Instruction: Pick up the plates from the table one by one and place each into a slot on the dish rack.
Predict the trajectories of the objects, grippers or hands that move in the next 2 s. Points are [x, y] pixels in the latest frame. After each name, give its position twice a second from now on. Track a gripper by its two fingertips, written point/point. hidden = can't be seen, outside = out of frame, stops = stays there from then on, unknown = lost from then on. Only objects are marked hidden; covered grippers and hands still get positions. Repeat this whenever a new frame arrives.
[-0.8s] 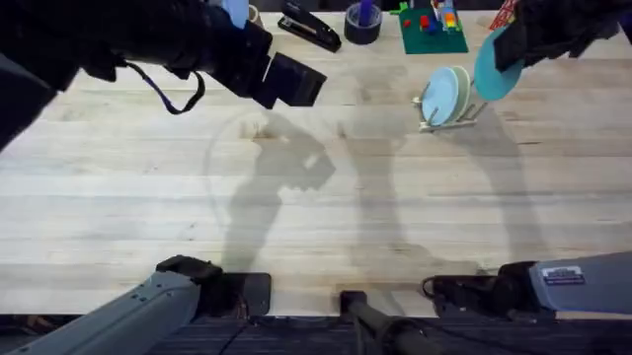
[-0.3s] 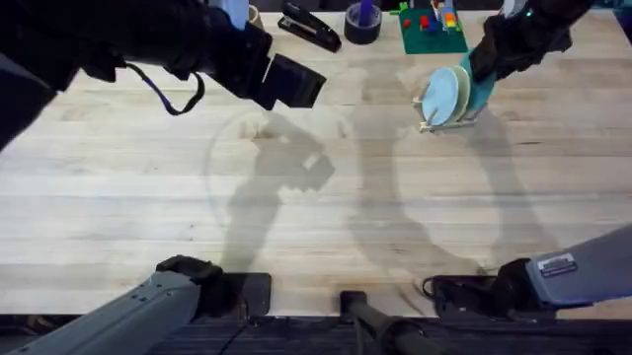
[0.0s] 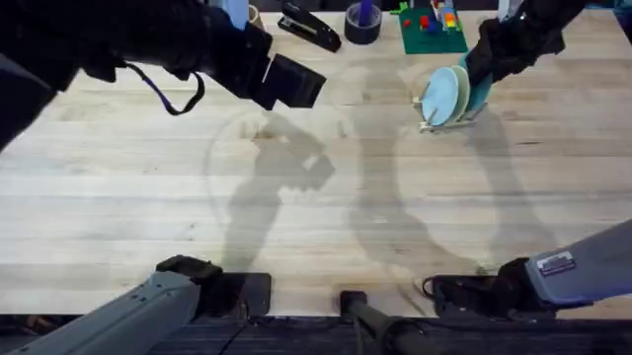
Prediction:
robot's right gripper: [480, 81]/[480, 81] [480, 82]/[480, 82] [477, 81]/[483, 81] [477, 81]/[485, 80] [496, 46]/[533, 41]

